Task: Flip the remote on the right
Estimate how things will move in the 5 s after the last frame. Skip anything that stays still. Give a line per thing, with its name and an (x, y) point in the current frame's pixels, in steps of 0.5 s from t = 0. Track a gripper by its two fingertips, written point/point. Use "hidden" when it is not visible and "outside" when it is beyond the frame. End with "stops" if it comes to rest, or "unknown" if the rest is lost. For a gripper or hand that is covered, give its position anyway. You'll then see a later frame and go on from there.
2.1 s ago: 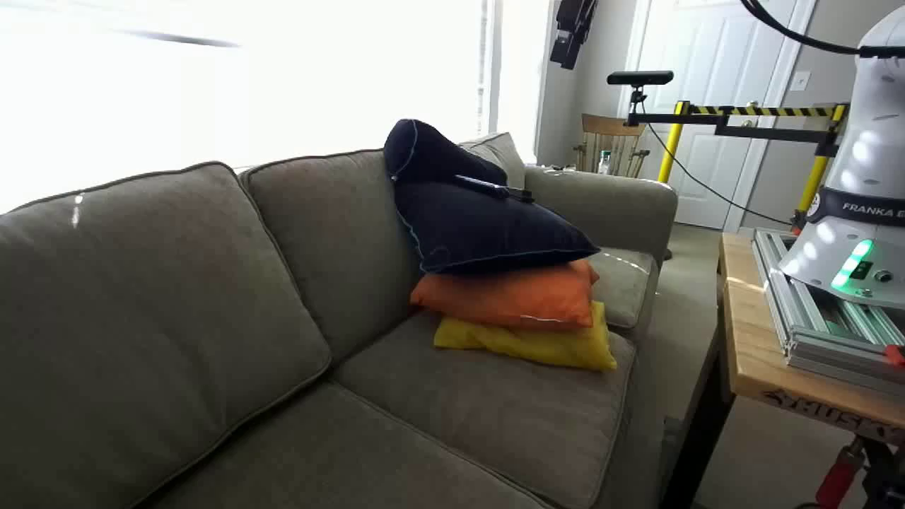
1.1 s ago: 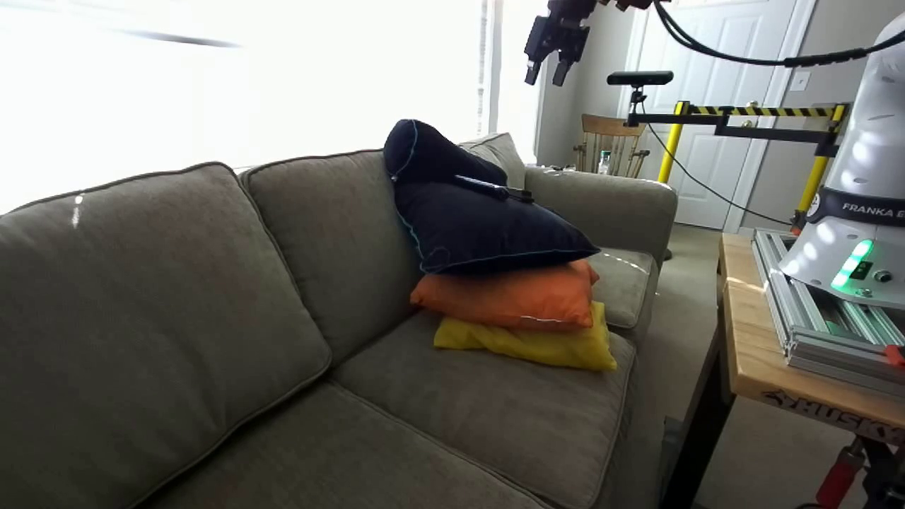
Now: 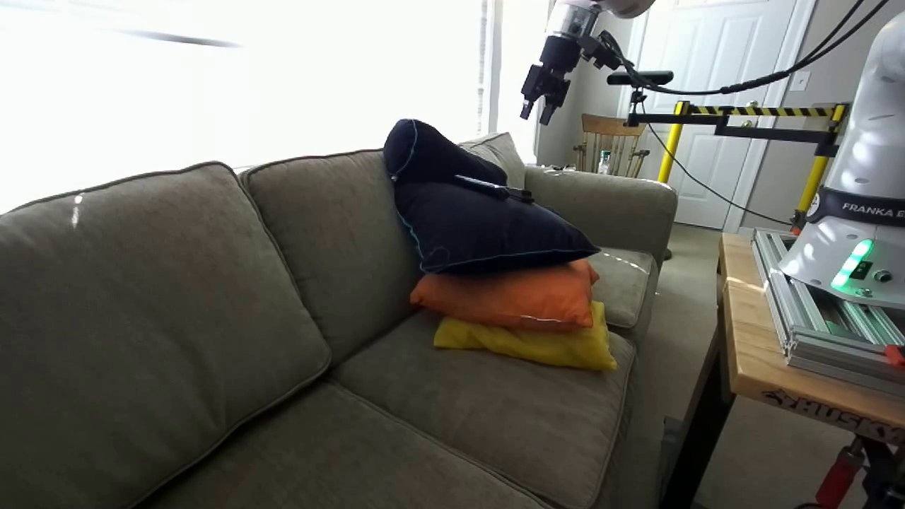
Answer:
grey and black remote control: (509, 191) (509, 191) (509, 191) (509, 191) (509, 191) (509, 191) (509, 191) (510, 187) (513, 179) (525, 165) (539, 149)
gripper: (542, 124)/(524, 120) (546, 145)/(526, 143) (550, 164)/(529, 166) (548, 170)/(528, 174) (548, 180)/(527, 185) (541, 187)/(519, 192) (531, 192)/(510, 197) (521, 196)/(508, 199) (527, 184)/(512, 186) (555, 151)/(539, 151) (571, 125)/(554, 123)

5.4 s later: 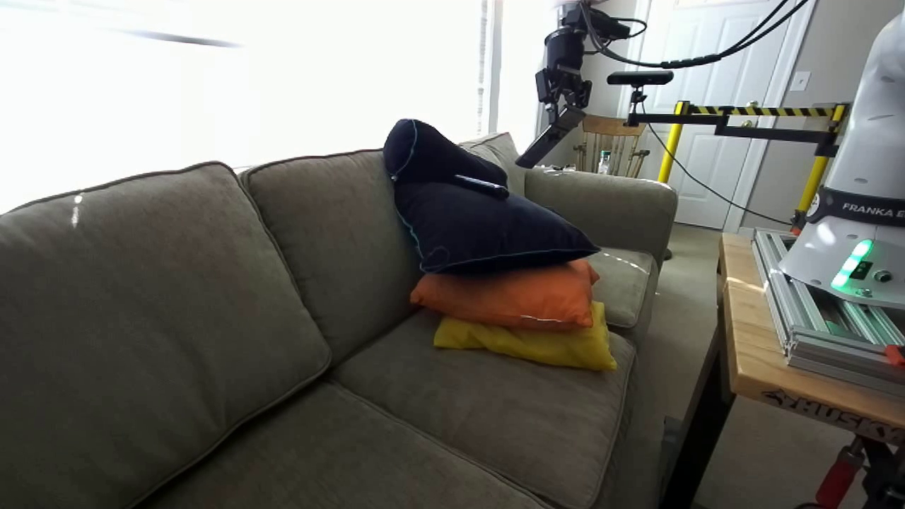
grey and black remote control: (550, 137) (555, 143) (552, 149) (534, 153) (524, 155) (531, 156) (542, 152) (536, 157) (530, 161) stops
gripper: (573, 127)/(555, 125) (577, 131)/(559, 129) (577, 136)/(558, 132) (555, 140)/(535, 134) (546, 142)/(526, 136) (551, 143)/(531, 139) (563, 134)/(543, 129) (557, 142)/(537, 137) (547, 148)/(528, 144) stops

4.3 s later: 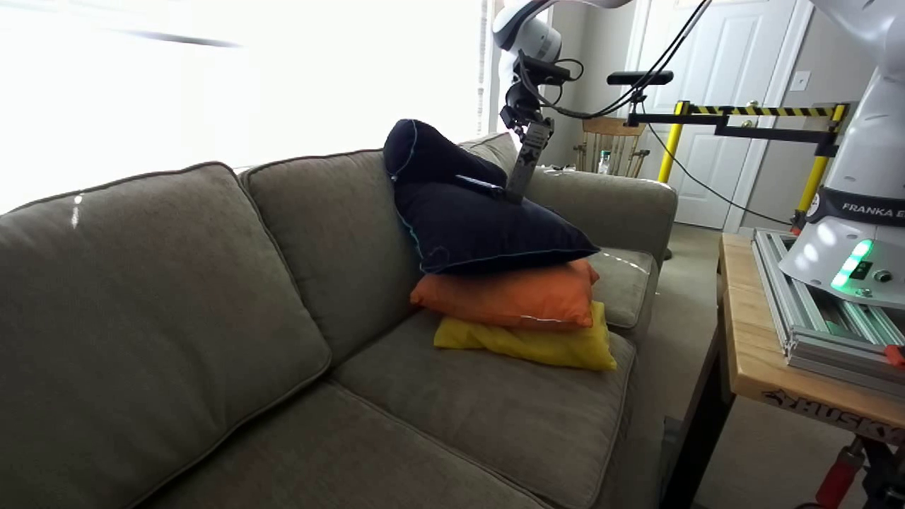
grey and black remote control: (527, 163) (529, 164) (531, 165) (530, 167) (526, 170) (522, 173) (518, 176) (516, 178) (514, 180) (507, 181) (495, 182)
gripper: (545, 147)/(526, 143) (544, 148)/(524, 144) (545, 148)/(525, 144) (552, 149)/(533, 145) (546, 154)/(528, 150) (538, 158)/(519, 156) (532, 159)/(513, 156) (528, 162)/(509, 159) (521, 168)/(503, 166) (516, 175)/(498, 173) (492, 178)/(474, 176)

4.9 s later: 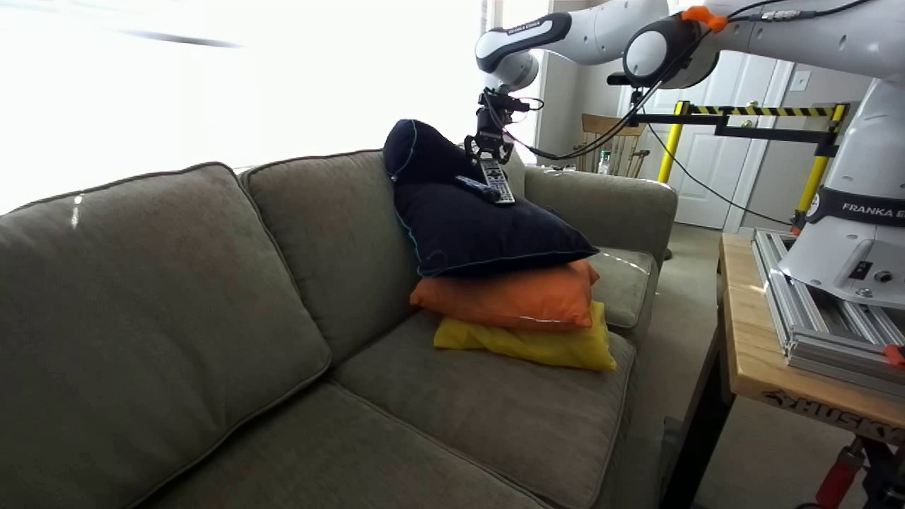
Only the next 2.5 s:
gripper: (498, 178)/(480, 175) (483, 181)/(466, 178) (483, 177)/(461, 174) (482, 132)/(452, 125) (485, 85)/(454, 75) (515, 51)/(483, 41)

